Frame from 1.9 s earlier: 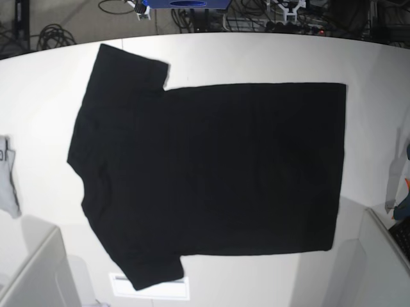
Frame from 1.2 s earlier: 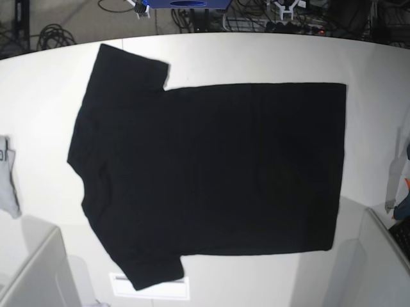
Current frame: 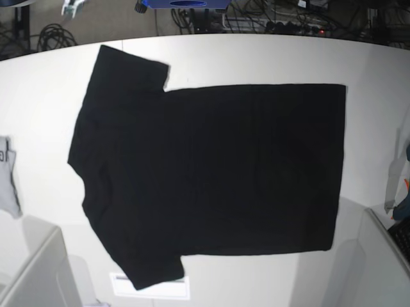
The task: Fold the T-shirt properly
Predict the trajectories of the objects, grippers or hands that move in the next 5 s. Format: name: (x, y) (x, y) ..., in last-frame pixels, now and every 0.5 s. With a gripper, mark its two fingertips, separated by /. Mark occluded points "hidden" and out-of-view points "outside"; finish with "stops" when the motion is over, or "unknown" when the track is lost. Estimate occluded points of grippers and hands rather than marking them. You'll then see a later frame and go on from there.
black T-shirt: (200, 168) (200, 168) (200, 168) (200, 168) (200, 168) (201, 168) (201, 168) (199, 163) (197, 153) (194, 153) (197, 178)
robot's left gripper: outside (352, 57)/(352, 57) (352, 68)/(345, 68) (370, 68)/(360, 71) (361, 73)/(342, 78) (352, 83)/(334, 91) (351, 87)/(334, 95) (337, 95)/(336, 96) (349, 85)/(348, 85) (347, 101)/(347, 101) (362, 125)/(361, 125)
robot's right gripper: outside (65, 90)/(65, 90) (78, 96)/(61, 91) (94, 96)/(78, 93) (100, 94)/(99, 94) (100, 93)/(100, 93) (100, 93)/(100, 93) (98, 90)/(97, 90) (86, 79)/(85, 79) (79, 105)/(78, 105) (75, 140)/(74, 140)

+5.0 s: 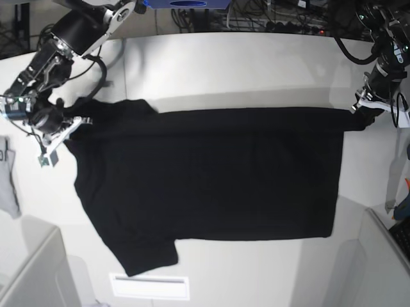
black T-shirt: (197, 178) (196, 186) (196, 187) (197, 187) (197, 187) (197, 187) (198, 187) (198, 187) (200, 177) (203, 158) (207, 120)
robot's left gripper: (362, 125)/(361, 125) (359, 146)/(358, 146) (357, 158)/(356, 158) (347, 167)/(346, 168) (348, 171)/(345, 173) (383, 125)/(367, 144) (356, 134)/(340, 151) (339, 146)/(336, 149) (339, 144)/(337, 145) (364, 126)/(362, 127) (362, 79)/(360, 80)
robot's right gripper: (75, 140)/(74, 140) (88, 171)/(87, 171) (91, 177)/(91, 176) (92, 180)/(91, 179) (94, 183)/(86, 179) (76, 157)/(61, 151) (83, 132)/(73, 123) (79, 144)/(71, 132) (72, 138)/(71, 137) (57, 117)/(56, 116) (63, 71)/(62, 70)

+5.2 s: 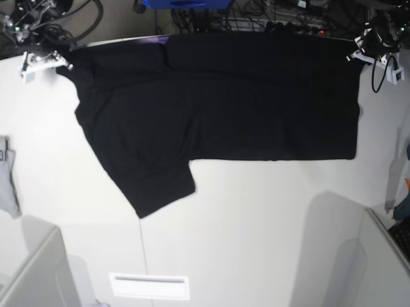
black T-shirt: (208, 104) (208, 104) (209, 102) (209, 102) (209, 102) (209, 102) (209, 102) (209, 102) (210, 102) (210, 102) (213, 95)
robot's left gripper: (360, 62)/(359, 63) (360, 59)/(358, 59) (399, 59)/(380, 75) (395, 90)/(395, 90) (398, 90)/(398, 90) (408, 107)/(400, 114) (388, 147)/(373, 158) (364, 154)/(347, 162) (354, 160)/(353, 160) (349, 168)/(349, 168) (374, 140)/(374, 140)
robot's right gripper: (62, 66)/(62, 66) (65, 63)/(64, 62) (54, 81)/(43, 70) (88, 190)/(73, 183) (127, 194)/(109, 191) (128, 190)/(116, 188) (122, 187)/(122, 187) (123, 187)/(122, 187) (124, 190)/(123, 189) (107, 195)/(106, 195) (92, 168)/(92, 168)

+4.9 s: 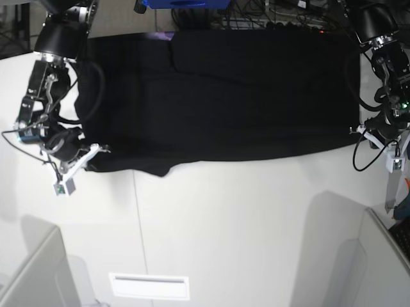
black T-shirt: (213, 97) (214, 82) (214, 70) (215, 70) (215, 70) (217, 86) (219, 121) (215, 128) (215, 128) (215, 128) (219, 128)
robot's left gripper: (372, 146)/(371, 146) (368, 101)/(367, 100) (371, 90)/(370, 90) (369, 86)/(368, 86) (379, 90)/(368, 88) (343, 75)/(343, 75) (344, 121)/(344, 121) (363, 139)/(363, 139) (398, 119)/(370, 127) (361, 117)/(338, 126) (341, 123)/(340, 123)
robot's right gripper: (95, 173)/(94, 173) (83, 117)/(82, 117) (82, 93)/(81, 93) (83, 77)/(83, 77) (88, 84)/(84, 82) (95, 85)/(95, 85) (96, 139)/(96, 139) (82, 159)/(81, 159) (80, 160)/(80, 160) (84, 158)/(83, 158) (81, 160)/(81, 160)

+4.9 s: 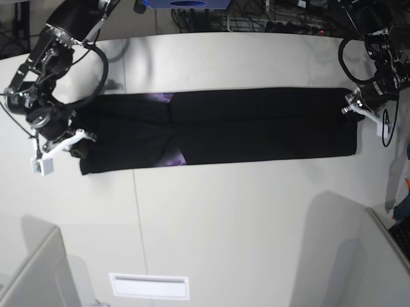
black T-shirt: (215, 128) (235, 128) (214, 129) (202, 129) (202, 129) (202, 129) (202, 129) (202, 129) (203, 129) (192, 127) (190, 124)
robot's left gripper: (345, 119)/(339, 122) (361, 132)/(359, 132) (276, 135)/(273, 134) (255, 129)/(253, 128) (253, 129)/(251, 128) (246, 128)/(232, 122) (255, 135)/(255, 135) (371, 102)/(371, 102) (336, 122)/(336, 122) (293, 137)/(293, 137) (250, 138)/(250, 138)
robot's right gripper: (81, 160)/(81, 160) (81, 157)/(81, 157) (81, 156)/(81, 156) (81, 156)/(81, 156) (82, 156)/(81, 156) (82, 156)/(81, 156) (85, 148)/(84, 147) (117, 156)/(96, 146) (136, 138)/(115, 135) (128, 142)/(126, 141) (143, 154)/(140, 154)

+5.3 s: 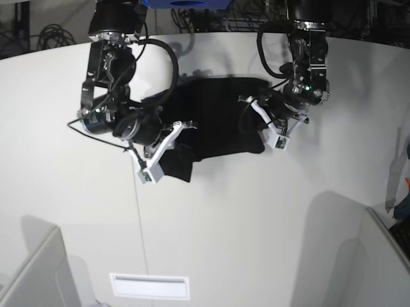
black T-shirt: (200, 123) (218, 116) (222, 115) (222, 115) (223, 115) (224, 114) (225, 113) (230, 111) stops
robot's left gripper: (255, 125)/(255, 125) (269, 119)/(269, 119) (269, 118)/(269, 118) (286, 116)/(286, 116) (288, 114)/(288, 114) (340, 82)/(339, 82) (364, 82)/(364, 82) (364, 85)/(364, 85) (318, 95)/(311, 93) (282, 108)/(259, 104) (256, 110)/(252, 110)
robot's right gripper: (187, 150)/(184, 150) (222, 134)/(219, 134) (232, 129)/(229, 129) (235, 133)/(232, 134) (240, 127)/(237, 127) (241, 128)/(229, 127) (278, 117)/(259, 120) (306, 109)/(286, 119) (193, 145)/(192, 145) (178, 131)/(178, 131) (173, 127)/(173, 127)

